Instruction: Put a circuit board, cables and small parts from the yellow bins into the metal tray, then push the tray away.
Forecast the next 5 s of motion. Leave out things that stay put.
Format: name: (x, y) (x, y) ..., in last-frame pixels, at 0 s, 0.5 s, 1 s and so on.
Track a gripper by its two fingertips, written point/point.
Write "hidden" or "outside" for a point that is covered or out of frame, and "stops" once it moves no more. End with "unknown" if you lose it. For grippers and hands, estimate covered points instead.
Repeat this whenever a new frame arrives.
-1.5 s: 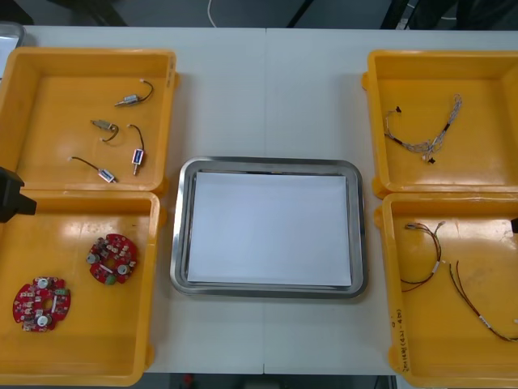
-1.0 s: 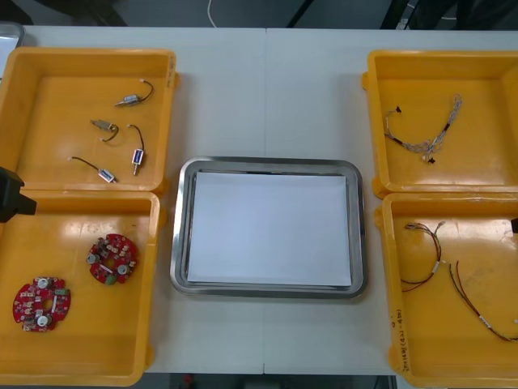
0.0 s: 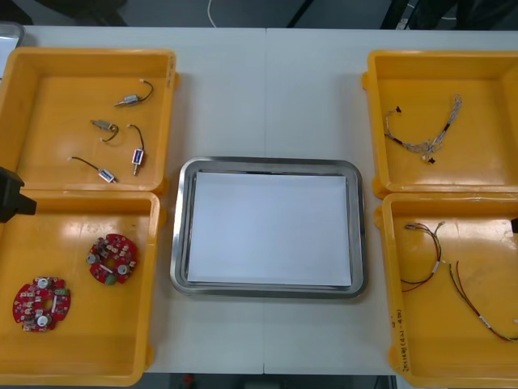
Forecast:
robot's left gripper: (32, 210)/outside (32, 210)/outside (32, 210)/outside (32, 210)/outside (32, 210)/outside (32, 210)/outside (29, 217)/outside (24, 222)/outside (21, 249)/outside (34, 258)/(1, 259) (44, 264)/(12, 263)
robot's right gripper: (512, 228)/outside (512, 228)/outside (512, 228)/outside (512, 228)/outside (512, 228)/outside (512, 228)/outside (512, 228)/outside (514, 236)/outside outside outside (508, 310)/outside

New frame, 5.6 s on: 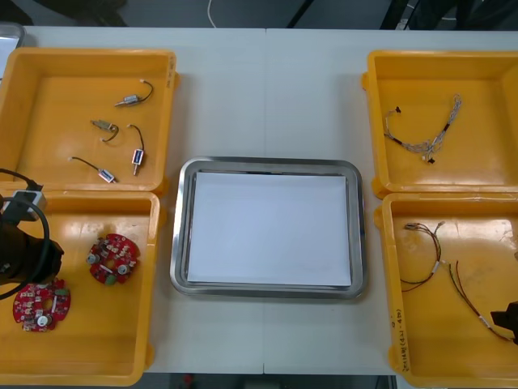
red round circuit board: (41, 304) (41, 304) (41, 304) (41, 304) (39, 305) (37, 306) (35, 306) (15, 306) (24, 282) (51, 258) (108, 239)
multicoloured wire cable: (483, 314) (483, 314) (483, 314) (483, 314) (482, 313) (482, 312) (511, 310) (516, 272) (513, 235) (512, 205) (513, 209)
robot's left gripper: (56, 268)/(26, 266) (56, 276)/(26, 274) (62, 276)/(34, 274) (62, 280)/(33, 278) (65, 282)/(38, 280) (56, 281)/(48, 280) (54, 281)/(46, 280) (32, 277)/(23, 276) (39, 251)/(31, 250) (72, 223)/(65, 221) (136, 218)/(130, 213)
robot's right gripper: (493, 316)/outside (487, 320)/(511, 309) (480, 329)/(503, 318) (476, 332)/(498, 321) (477, 331)/(494, 323) (485, 327)/(485, 327) (516, 328)/(516, 327) outside outside outside outside

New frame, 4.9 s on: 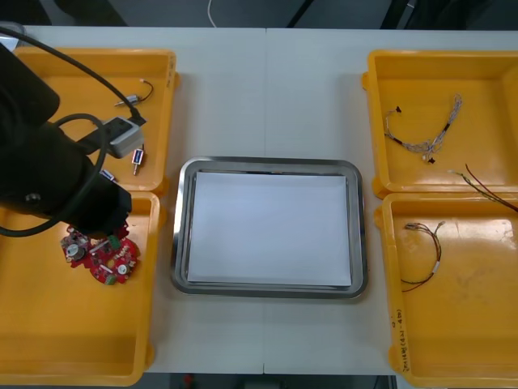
red round circuit board: (95, 241) (160, 233) (194, 243) (212, 251) (218, 255) stops
multicoloured wire cable: (512, 207) (513, 215) (503, 225) (495, 227) (490, 226) (489, 226) (478, 222) (429, 210) (370, 208) (324, 210) (310, 218)
robot's left gripper: (123, 219)/(117, 215) (188, 220)/(182, 215) (229, 232)/(223, 227) (240, 242)/(235, 237) (243, 246)/(238, 242) (250, 252)/(231, 236) (240, 238)/(220, 222) (217, 203)/(193, 191) (188, 168)/(161, 159) (150, 143)/(122, 141) (123, 130)/(95, 134)
robot's right gripper: outside outside (513, 241)/(514, 241) (509, 238)/(510, 237) (504, 240)/(505, 239) (504, 240)/(505, 239) (500, 237)/(500, 236) (450, 218)/(450, 217) (395, 213)/(395, 212) (336, 208)/(336, 207) (328, 222)/(328, 222)

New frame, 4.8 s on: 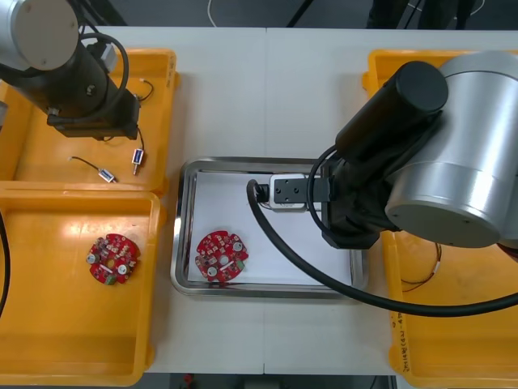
multicoloured wire cable: (311, 213) (308, 225) (305, 237) (303, 248) (302, 250) stops
small metal solenoid with wire: (105, 127) (105, 127) (105, 127) (105, 127) (105, 127) (105, 127) (104, 127) (99, 127) (87, 124) (83, 117) (119, 124)
robot's left gripper: (133, 137)/(104, 138) (112, 129)/(85, 137) (108, 116)/(85, 130) (108, 112)/(87, 127) (108, 113)/(88, 127) (112, 120)/(93, 133) (115, 127)/(100, 139) (110, 130)/(105, 134) (95, 125)/(88, 129) (92, 116)/(84, 119) (126, 120)/(117, 122)
robot's right gripper: (327, 211)/(327, 210) (324, 223)/(324, 222) (318, 237)/(318, 237) (318, 257)/(318, 257) (312, 271)/(311, 251) (313, 275)/(311, 248) (322, 278)/(321, 251) (317, 272)/(317, 244) (312, 230)/(317, 200) (351, 196)/(359, 164) (401, 156)/(417, 129)

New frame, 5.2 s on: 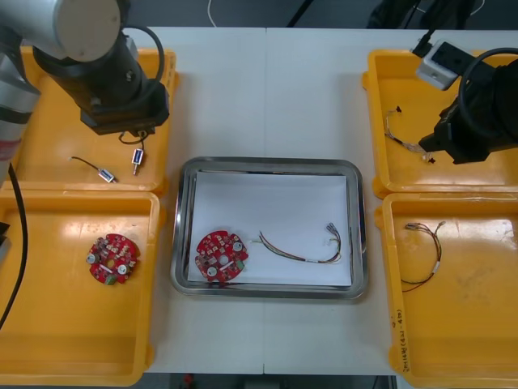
small metal solenoid with wire: (138, 131) (195, 167) (208, 195) (208, 197) (210, 203) stops
robot's left gripper: (150, 133)/(142, 134) (207, 171)/(199, 171) (220, 199)/(212, 199) (218, 202)/(211, 201) (226, 206)/(201, 204) (220, 191)/(193, 190) (186, 147)/(158, 153) (143, 136)/(116, 147) (121, 129)/(95, 142) (105, 135)/(80, 149) (106, 151)/(81, 161)
robot's right gripper: (423, 145)/(441, 121) (461, 138)/(485, 122) (457, 114)/(484, 113) (459, 109)/(487, 116) (464, 115)/(494, 122) (457, 101)/(484, 112) (451, 99)/(474, 111) (438, 116)/(460, 128) (435, 123)/(456, 136) (434, 126)/(455, 138) (430, 129)/(451, 142)

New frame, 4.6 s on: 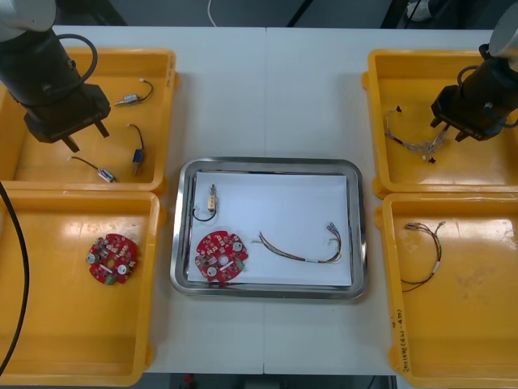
small metal solenoid with wire: (102, 173) (102, 173) (102, 173) (102, 173) (103, 173) (104, 166) (100, 154) (83, 138) (80, 126) (92, 118) (112, 115)
white twisted wire cable: (445, 130) (445, 130) (445, 130) (445, 130) (443, 135) (452, 129) (463, 117) (445, 106) (403, 118) (364, 138) (331, 165)
robot's left gripper: (105, 139)/(80, 152) (106, 153)/(82, 163) (113, 162)/(90, 172) (116, 170)/(93, 180) (112, 174)/(105, 177) (112, 173)/(105, 176) (108, 153)/(101, 156) (88, 137)/(80, 139) (85, 122)/(76, 124) (93, 116)/(84, 117) (118, 104)/(110, 106)
robot's right gripper: (433, 128)/(454, 140) (429, 130)/(450, 142) (430, 131)/(451, 143) (434, 136)/(444, 142) (438, 140)/(439, 140) (458, 115)/(458, 116) (466, 111)/(467, 111) (450, 106)/(451, 106) (402, 119)/(402, 118) (370, 146)/(371, 146) (335, 167)/(336, 166)

